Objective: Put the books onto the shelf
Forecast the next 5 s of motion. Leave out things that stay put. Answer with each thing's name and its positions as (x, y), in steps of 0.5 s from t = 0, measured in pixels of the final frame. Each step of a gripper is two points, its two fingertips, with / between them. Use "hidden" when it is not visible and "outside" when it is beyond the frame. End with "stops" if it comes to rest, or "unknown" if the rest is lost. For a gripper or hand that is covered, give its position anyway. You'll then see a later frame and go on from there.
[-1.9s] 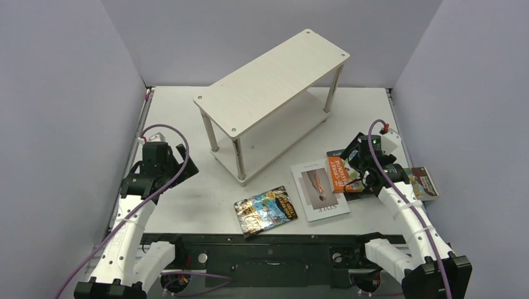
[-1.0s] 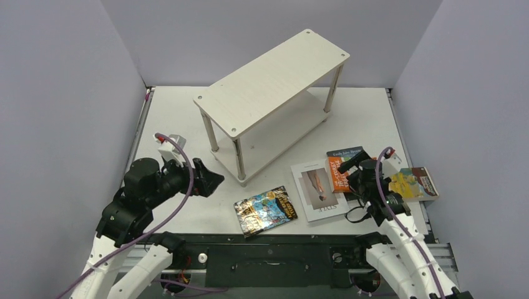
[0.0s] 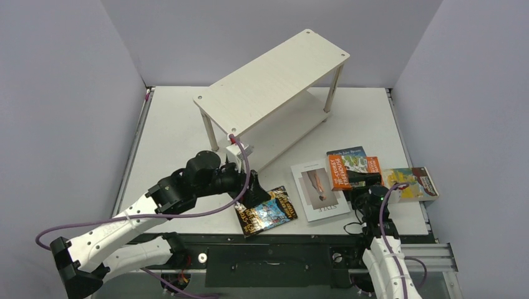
orange Treehouse book: (355, 172) (356, 167) (362, 165) (355, 129) (321, 91) (289, 83) (283, 86) (295, 80) (275, 86) (270, 90) (269, 91)
robot's left gripper: (254, 181)/(270, 196) (253, 174)/(271, 188) (253, 160)/(275, 172) (275, 144)/(295, 161) (220, 120)/(247, 129) (184, 116)/(212, 116) (189, 122)/(215, 119) (191, 127)/(217, 124) (193, 126)/(219, 122) (195, 125)/(220, 121) (206, 120)/(229, 116)
robot's right gripper: (348, 172)/(350, 190) (353, 175)/(353, 181) (359, 174)/(359, 178) (356, 141)/(358, 143) (339, 108)/(341, 108) (289, 97)/(292, 101) (288, 97)/(289, 102) (297, 92)/(298, 96) (282, 97)/(283, 101) (274, 94)/(281, 110) (303, 103)/(310, 110)

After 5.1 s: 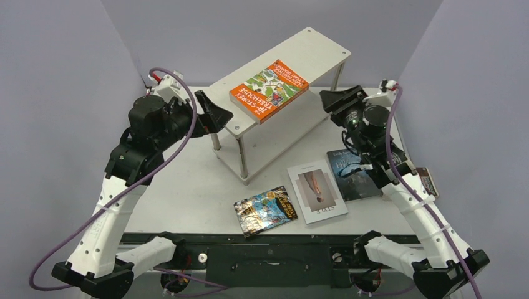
orange Treehouse book: (269, 91) (269, 91) (269, 91) (265, 91) (260, 92) (258, 93) stops
robot's left gripper: (209, 118)/(231, 113) (209, 117)/(231, 112) (214, 123)/(234, 117) (223, 120)/(241, 114) (225, 119)/(243, 113) (226, 115)/(243, 109) (227, 115)/(244, 108) (201, 114)/(224, 109) (190, 167)/(213, 162) (222, 186)/(242, 189) (222, 163)/(244, 163)
robot's right gripper: (321, 92)/(328, 98) (301, 59)/(316, 67) (288, 68)/(303, 76) (283, 72)/(297, 79) (277, 74)/(292, 80) (273, 72)/(288, 77) (270, 73)/(285, 78) (328, 67)/(343, 78) (335, 150)/(352, 161) (315, 173)/(329, 183) (313, 168)/(326, 179)

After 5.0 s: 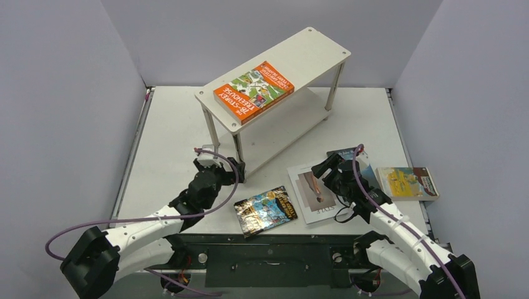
orange Treehouse book: (254, 92) (242, 84) stops
white Style book: (317, 192) (317, 192) (317, 192) (316, 193) (311, 196) (307, 200) (313, 195) (313, 190) (308, 189) stops
glossy black and blue book: (265, 211) (265, 211) (265, 211) (265, 211) (261, 212) (251, 213) stops
robot's left gripper: (221, 162)/(243, 162) (208, 146)/(228, 141) (214, 170)/(232, 169) (264, 214)/(285, 227) (270, 197)/(291, 202) (283, 202)/(299, 204) (293, 194)/(299, 194) (297, 180)/(298, 180) (292, 177)/(293, 177) (281, 183)/(293, 183) (284, 186)/(296, 186)
robot's right gripper: (313, 168)/(326, 178) (314, 167)/(327, 177) (323, 175)/(338, 185) (330, 179)/(346, 189) (314, 187)/(327, 197) (314, 189)/(327, 199) (319, 190)/(333, 201) (319, 189)/(335, 199) (323, 180)/(337, 192) (319, 186)/(329, 199) (319, 186)/(327, 200)

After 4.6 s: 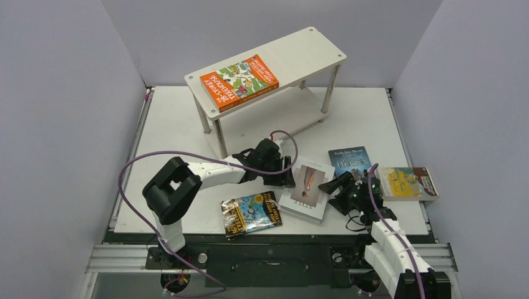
white Style book: (307, 189) (308, 190) (307, 189) (312, 187) (318, 172) (317, 146) (306, 125) (295, 107) (292, 115) (292, 121) (292, 121)
robot's left gripper: (282, 184)/(294, 185) (286, 186)/(297, 186) (288, 186)/(299, 186) (294, 183)/(304, 183) (291, 180)/(303, 184) (262, 148)/(275, 157) (225, 137)/(239, 143) (211, 137)/(225, 142) stops
robot's right gripper: (320, 186)/(329, 200) (319, 186)/(326, 199) (319, 183)/(324, 197) (319, 185)/(321, 191) (324, 172)/(328, 177) (326, 146)/(328, 152) (303, 118)/(303, 125) (299, 109)/(299, 116) (295, 112)/(295, 123) (290, 119)/(293, 135) (291, 121)/(295, 139)

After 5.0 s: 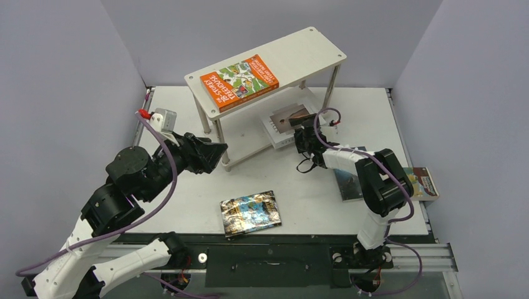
robot's left gripper: (212, 139)/(227, 143) (215, 141)/(230, 145) (217, 141)/(233, 145) (221, 142)/(236, 146) (219, 143)/(234, 147) (219, 144)/(234, 147) (227, 149)/(242, 153) stops
robot's right gripper: (291, 120)/(296, 138) (291, 121)/(298, 139) (293, 125)/(300, 142) (295, 127)/(299, 137) (296, 122)/(301, 134) (318, 118)/(321, 123) (310, 127)/(313, 131) (289, 134)/(297, 144) (296, 126)/(300, 137) (301, 124)/(302, 131) (302, 117)/(304, 124)

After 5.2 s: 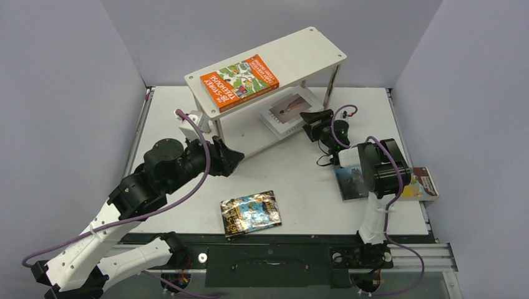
robot's right gripper: (301, 114)/(304, 125) (303, 118)/(309, 134) (321, 113)/(330, 126) (311, 138)/(312, 139) (278, 142)/(280, 143) (271, 137)/(272, 138) (270, 130)/(271, 131) (279, 138)/(281, 139) (287, 146)/(289, 147) (284, 135)/(285, 137) (289, 127)/(291, 129)

